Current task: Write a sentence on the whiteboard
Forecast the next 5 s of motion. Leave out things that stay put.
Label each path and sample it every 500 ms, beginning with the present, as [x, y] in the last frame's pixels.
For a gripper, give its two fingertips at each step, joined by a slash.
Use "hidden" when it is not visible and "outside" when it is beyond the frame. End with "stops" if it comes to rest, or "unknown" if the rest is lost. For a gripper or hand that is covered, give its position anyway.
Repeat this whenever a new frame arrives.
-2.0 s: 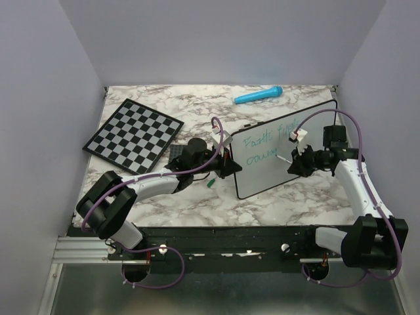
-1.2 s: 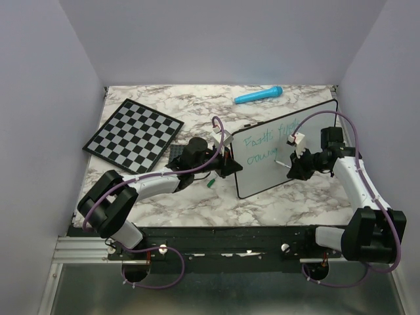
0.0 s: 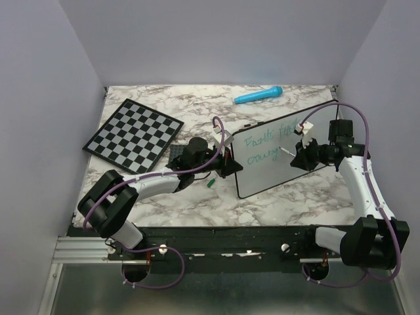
black-framed whiteboard: [285, 149] [285, 149] [285, 149] [285, 149] [285, 148] [286, 149] [286, 149] [283, 150] [274, 153] [270, 153] [270, 153]
robot's left gripper: [243, 167]/[243, 167] [243, 167]/[243, 167] [243, 167]/[243, 167] [243, 167]/[243, 167] [243, 167]/[243, 167] [243, 167]/[243, 167] [243, 167]/[243, 167] [240, 167]/[240, 167] [226, 171]/[226, 171] stops

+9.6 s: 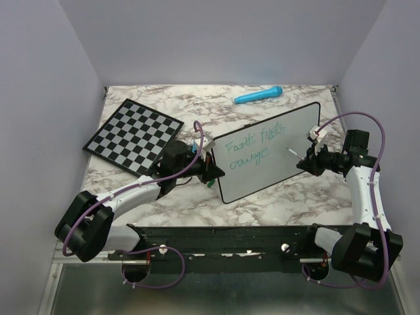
white marker pen: [300, 157] [300, 157] [300, 157] [299, 157] [297, 158] [297, 158] [296, 156] [292, 153] [290, 154] [291, 156] [291, 159]
robot's right gripper: [298, 164]/[299, 163] [298, 164]/[299, 163] [298, 164]/[299, 163] [298, 165]/[299, 164] [296, 165]/[296, 165] [295, 165]/[296, 164] [294, 162]/[295, 162] [291, 160]/[291, 159] [287, 161]/[288, 160] [291, 162]/[292, 161] [290, 166]/[290, 165]

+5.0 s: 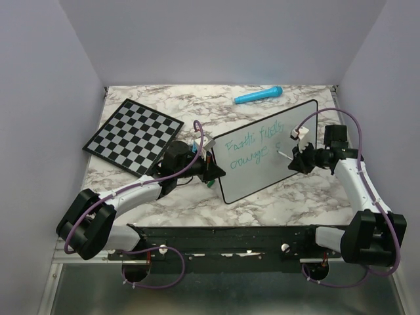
white marker pen: [291, 159] [297, 148] [296, 152] [296, 152] [298, 151] [297, 155] [297, 151] [301, 150] stops
robot's right gripper: [290, 166]/[290, 165] [295, 156]/[295, 155] [294, 158]/[295, 158] [294, 159]/[295, 158] [297, 160]/[298, 159] [295, 162]/[296, 162] [295, 158]/[296, 157] [301, 157]/[302, 156] [299, 157]/[300, 156] [299, 157]/[300, 157] [300, 161]/[300, 161]

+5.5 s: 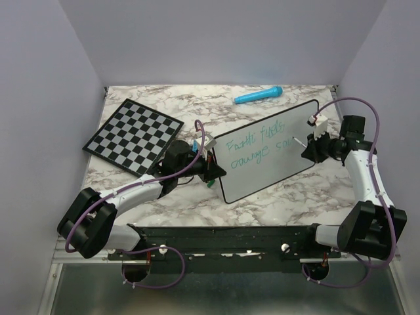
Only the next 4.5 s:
white marker pen: [305, 146] [306, 147] [308, 146] [312, 138] [311, 144] [311, 150] [308, 149] [305, 146] [303, 149] [306, 147]
robot's right gripper: [303, 154]/[304, 153] [302, 157]/[303, 156] [307, 157]/[308, 157] [309, 145]/[310, 145] [306, 155]/[307, 154] [308, 159]/[309, 159] [311, 148]/[312, 148] [300, 152]/[301, 151] [296, 157]/[297, 156] [299, 152]/[300, 151]

